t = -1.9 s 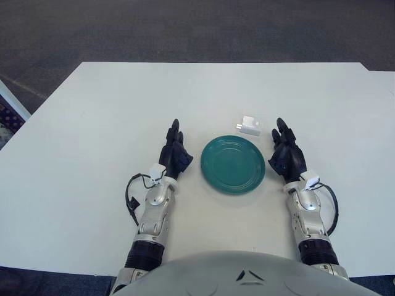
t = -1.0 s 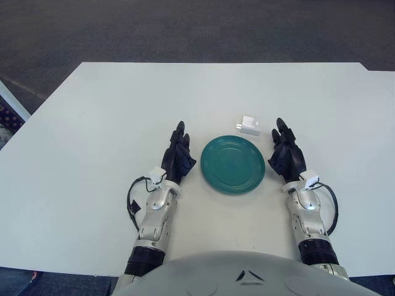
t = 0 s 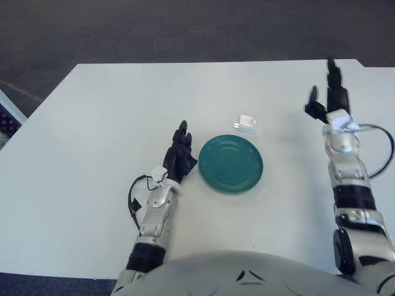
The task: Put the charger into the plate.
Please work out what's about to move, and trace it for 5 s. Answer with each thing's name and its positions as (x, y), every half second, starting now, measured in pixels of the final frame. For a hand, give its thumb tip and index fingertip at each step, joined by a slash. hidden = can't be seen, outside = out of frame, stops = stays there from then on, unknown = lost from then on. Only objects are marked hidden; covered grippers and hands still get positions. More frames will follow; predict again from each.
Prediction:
white charger: (250, 126) (250, 126) (250, 126) (250, 124) (250, 122) (250, 122) (249, 122) (249, 123) (258, 125) (272, 126) (279, 126)
left robot hand: (189, 134)/(185, 121) (188, 132)/(184, 120) (190, 132)/(185, 120) (191, 133)/(186, 120) (191, 133)/(187, 121) (191, 133)/(188, 121) (191, 133)/(187, 121) (191, 132)/(186, 120) (189, 131)/(183, 119) (185, 126)/(180, 115) (182, 123)/(175, 112)
right robot hand: (315, 87)/(330, 60) (247, 99)/(256, 68) (245, 114)/(251, 86) (245, 124)/(250, 99) (246, 125)/(252, 102) (245, 127)/(251, 104) (245, 130)/(249, 106) (246, 133)/(248, 108) (256, 137)/(255, 111) (269, 137)/(267, 116) (275, 135)/(276, 116)

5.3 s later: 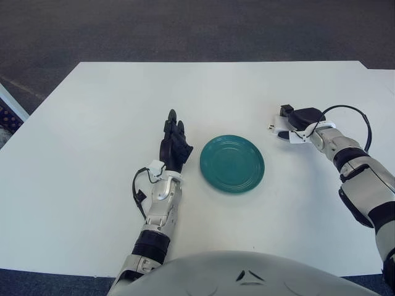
white charger: (283, 125) (270, 95) (254, 79) (229, 111) (225, 133) (226, 160) (234, 173) (234, 172) (232, 171) (231, 169) (232, 167)
left robot hand: (180, 121)/(172, 110) (181, 122)/(173, 111) (180, 123)/(173, 112) (174, 125)/(166, 114) (172, 125)/(164, 114) (172, 127)/(164, 115) (176, 126)/(169, 114) (178, 126)/(172, 114) (178, 127)/(172, 115) (175, 128)/(168, 116) (174, 127)/(168, 115)
right robot hand: (279, 134)/(281, 115) (267, 108)/(267, 83) (252, 95)/(249, 65) (232, 126)/(221, 99) (231, 146)/(214, 120) (235, 172)/(214, 148) (242, 185)/(221, 161) (242, 183)/(220, 159) (242, 182)/(217, 156) (244, 184)/(211, 155) (241, 180)/(209, 148)

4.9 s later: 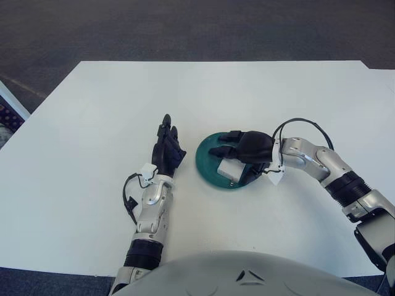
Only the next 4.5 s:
right robot hand: (241, 184)/(209, 151) (241, 137)/(215, 101) (253, 87)/(248, 61) (264, 92)/(270, 78) (266, 119)/(274, 108) (266, 119)/(274, 108) (266, 119)/(274, 109) (267, 120)/(274, 109) (270, 120)/(275, 110) (278, 122)/(285, 112)

